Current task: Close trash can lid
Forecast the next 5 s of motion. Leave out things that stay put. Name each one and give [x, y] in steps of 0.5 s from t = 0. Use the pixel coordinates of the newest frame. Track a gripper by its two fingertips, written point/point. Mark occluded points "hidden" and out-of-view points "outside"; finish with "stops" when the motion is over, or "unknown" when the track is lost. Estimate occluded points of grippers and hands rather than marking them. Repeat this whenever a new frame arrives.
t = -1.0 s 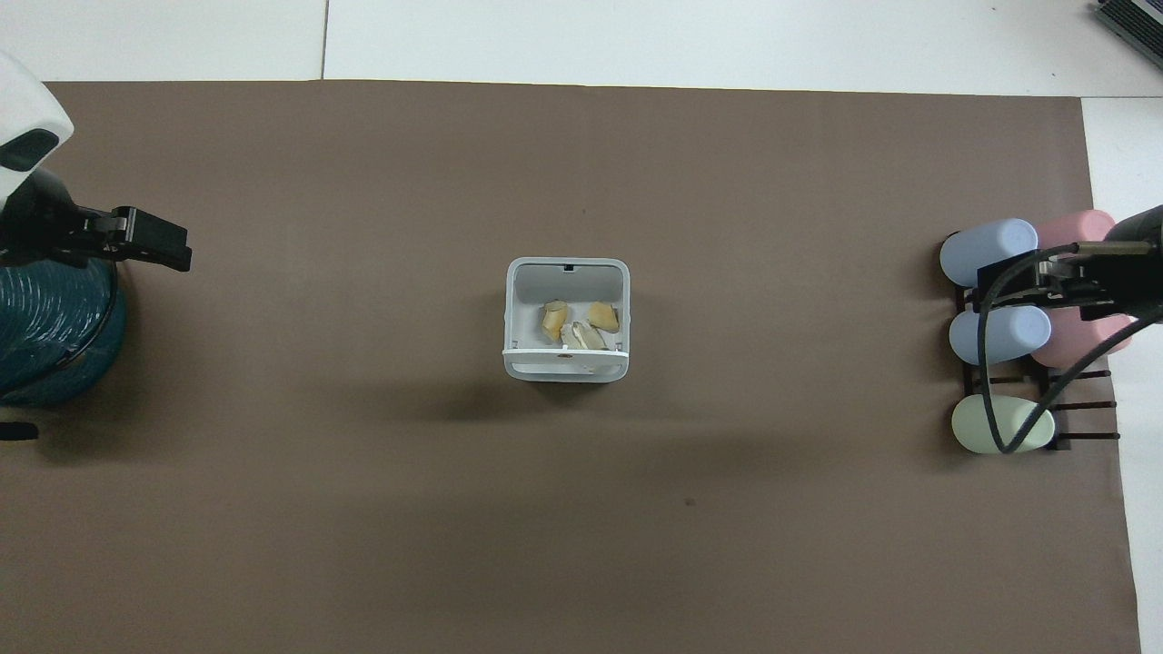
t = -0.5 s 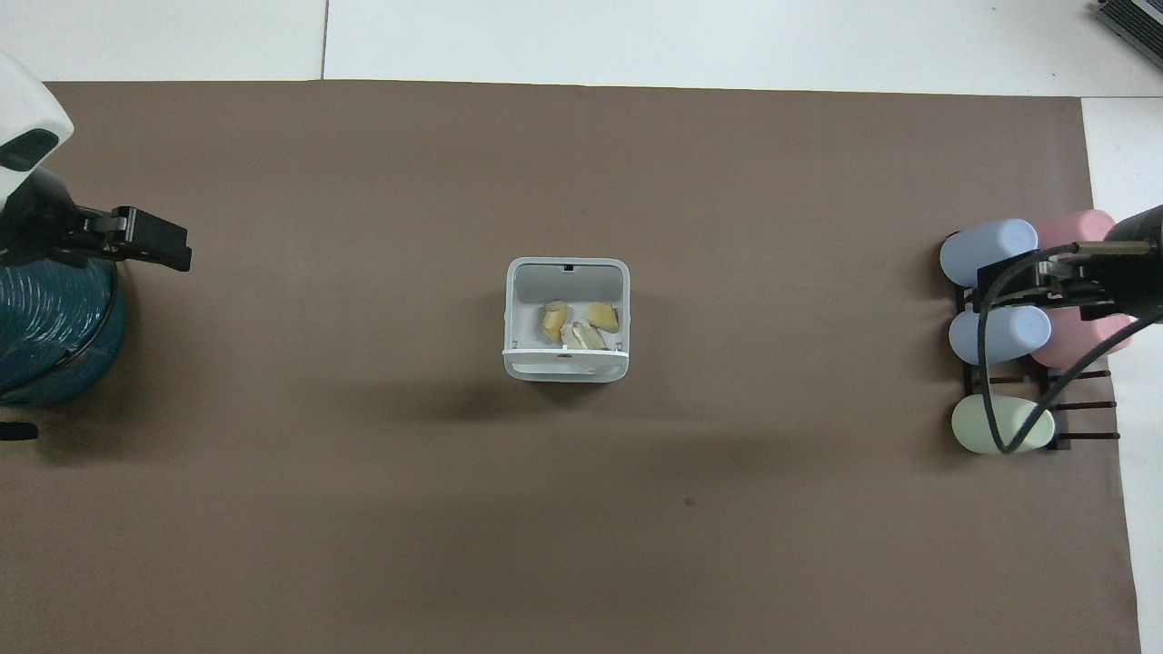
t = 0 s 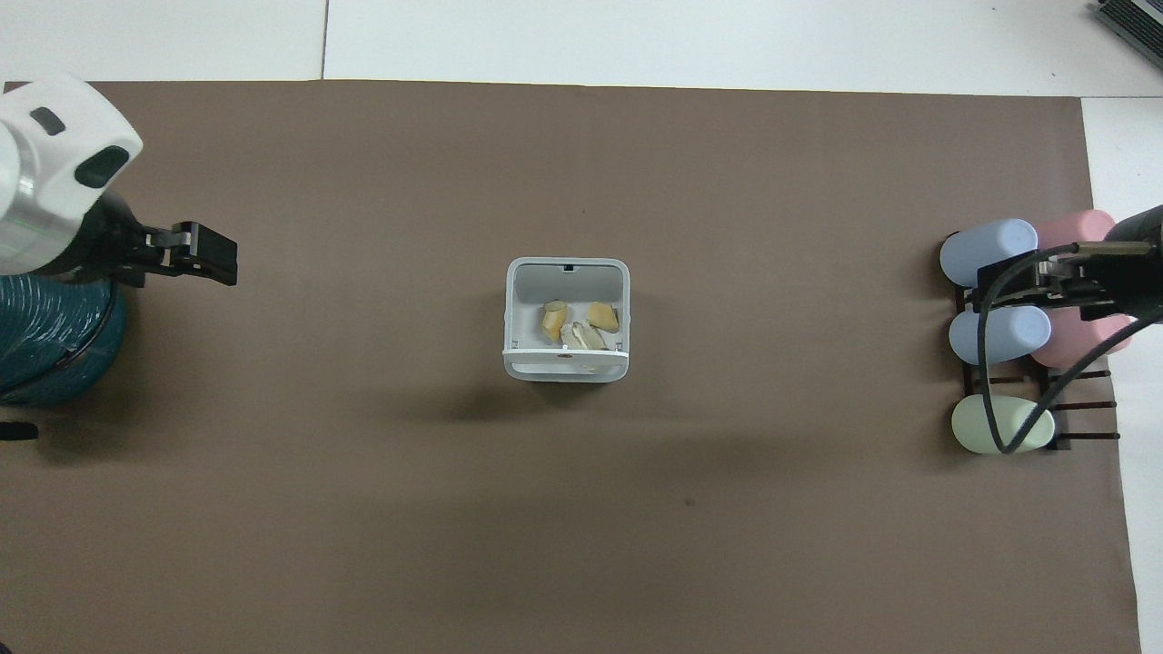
white trash can lid: [567, 362] [567, 362] [567, 360] [567, 349] [567, 326] stops
robot's left gripper: [228, 270]/[140, 274] [384, 372]/[361, 373] [496, 401]/[492, 402] [548, 339]/[545, 340] [557, 299]/[554, 300] [557, 290]/[555, 291] [556, 280]/[554, 281] [557, 279]/[555, 280] [558, 278]/[556, 279] [500, 246]/[496, 247] [305, 233]/[300, 234]

